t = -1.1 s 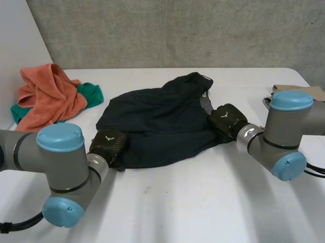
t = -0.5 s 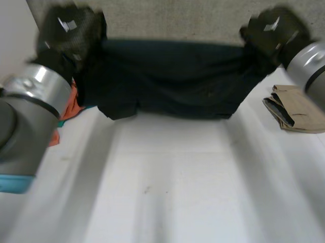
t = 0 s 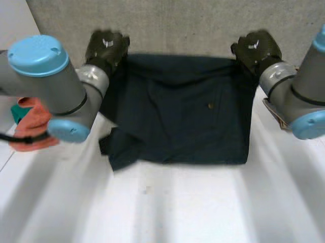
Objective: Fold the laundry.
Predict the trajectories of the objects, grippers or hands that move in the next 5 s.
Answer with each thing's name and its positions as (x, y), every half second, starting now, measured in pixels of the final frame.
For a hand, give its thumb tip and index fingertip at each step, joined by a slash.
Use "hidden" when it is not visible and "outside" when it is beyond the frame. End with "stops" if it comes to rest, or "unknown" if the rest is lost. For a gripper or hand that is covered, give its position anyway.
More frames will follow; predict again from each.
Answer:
black shorts: (178, 109) (173, 52) (171, 91) (169, 130) (168, 170) (167, 168) (164, 166) (164, 164) (164, 164) (164, 163) (169, 130)
left robot hand: (122, 57)/(126, 46) (113, 26)/(116, 12) (123, 57)/(127, 44) (134, 87)/(137, 76) (145, 117)/(148, 107) (125, 125)/(127, 114) (112, 150)/(114, 139) (122, 182)/(125, 165) (128, 229)/(130, 215) (131, 221)/(133, 207) (125, 112)/(127, 99)
right robot hand: (240, 61)/(234, 49) (242, 27)/(237, 11) (241, 76)/(236, 61) (240, 125)/(235, 110) (239, 174)/(234, 159) (238, 173)/(233, 160) (237, 170)/(232, 158) (233, 156)/(227, 143) (230, 155)/(225, 142) (231, 153)/(225, 140) (224, 103)/(217, 90)

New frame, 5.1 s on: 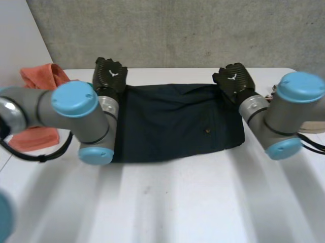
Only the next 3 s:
black shorts: (170, 123) (168, 128) (171, 127) (186, 129) (213, 134) (223, 136) (223, 136)
left robot hand: (123, 87)/(125, 74) (124, 85)/(128, 54) (124, 109)/(126, 77) (121, 128)/(124, 90) (118, 124)/(122, 77) (125, 118)/(130, 70) (134, 131)/(141, 84)
right robot hand: (222, 91)/(215, 78) (225, 95)/(215, 60) (236, 109)/(228, 88) (242, 109)/(235, 96) (216, 104)/(206, 88) (221, 122)/(210, 105) (288, 133)/(282, 120)

